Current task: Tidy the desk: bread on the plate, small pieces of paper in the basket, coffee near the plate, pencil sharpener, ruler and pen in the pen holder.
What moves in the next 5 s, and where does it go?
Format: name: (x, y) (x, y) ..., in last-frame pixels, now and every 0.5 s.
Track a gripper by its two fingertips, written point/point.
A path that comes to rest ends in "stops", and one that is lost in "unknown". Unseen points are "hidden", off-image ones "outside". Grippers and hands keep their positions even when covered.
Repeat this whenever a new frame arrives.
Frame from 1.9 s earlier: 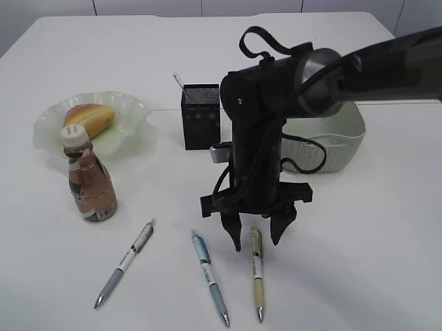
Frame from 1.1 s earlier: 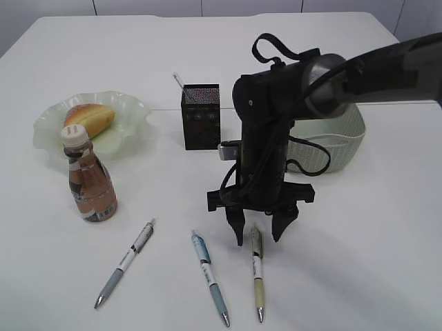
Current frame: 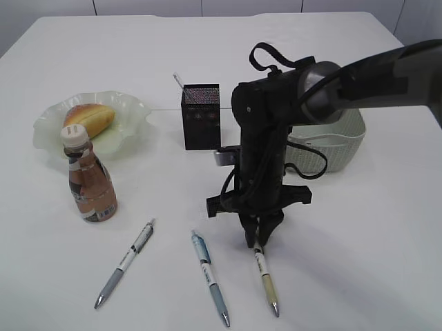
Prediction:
white pen with beige grip: (264, 272) (249, 212) (219, 112) (209, 54) (207, 55) (206, 77) (200, 105) (200, 105) hidden hidden hidden
robot's right gripper: (252, 243)/(258, 242) (238, 183)/(245, 182) (216, 85)/(222, 85) (211, 19)/(216, 19) (210, 30)/(215, 30) (208, 53)/(216, 53) (216, 71)/(237, 70) (213, 104)/(236, 102) (187, 155)/(211, 148) (189, 244)/(213, 231) (192, 265)/(216, 253)

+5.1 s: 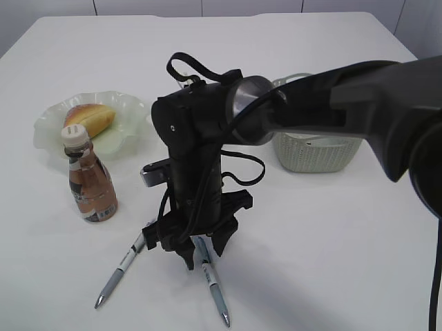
blue and white pen: (210, 277) (209, 278) (208, 279) (207, 279) (216, 206) (225, 130) (223, 95) (215, 75) (208, 56) (209, 74) (210, 95)
robot's right gripper: (190, 264)/(214, 252) (186, 266)/(210, 255) (191, 261)/(203, 256) (194, 260)/(200, 257) (181, 220)/(187, 218) (213, 116)/(218, 116) (219, 23)/(224, 23) (209, 23)/(214, 23) (210, 41)/(214, 41) (205, 57)/(222, 57) (225, 66)/(247, 67)

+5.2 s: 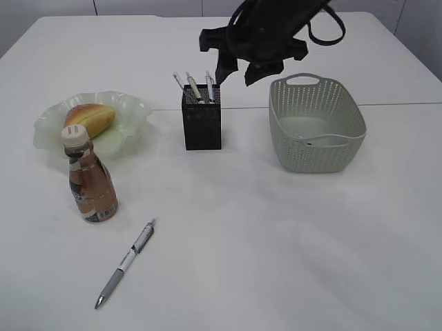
grey and white pen: (126, 263) (126, 263) (126, 263) (126, 263) (126, 263) (126, 263) (126, 260) (127, 219) (127, 177) (146, 125) (213, 49)
robot's right gripper: (218, 81)/(242, 82) (140, 141)/(173, 144) (132, 205)/(160, 214) (129, 217)/(152, 230) (134, 234)/(156, 247) (137, 235)/(159, 247) (140, 238)/(157, 247) (144, 241)/(150, 245) (136, 199)/(143, 201) (154, 94)/(161, 97) (222, 25)/(229, 27)

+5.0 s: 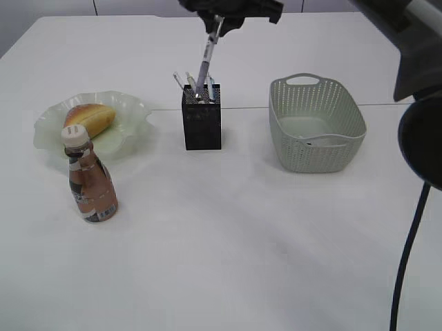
grey and white pen: (209, 51) (249, 24) (225, 36) (219, 44) (213, 53) (207, 57) (203, 82) (201, 103) stops
robot's right gripper: (217, 28)/(224, 30) outside (227, 6)/(234, 7) (218, 20)/(224, 20) (209, 31)/(214, 31) (204, 29)/(208, 29) (203, 48)/(208, 48) (196, 48)/(214, 49) (234, 65)/(256, 68) (252, 11)/(274, 16) (278, 64)/(302, 66)

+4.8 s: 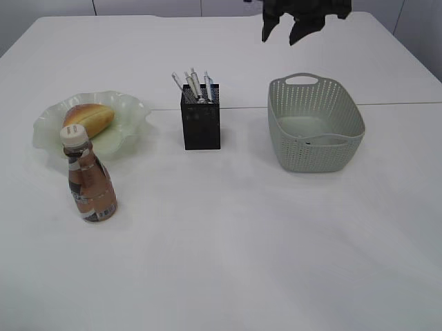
robot's right gripper: (268, 39)/(291, 42) (295, 77)/(321, 78) (362, 87)/(394, 84) outside outside stops

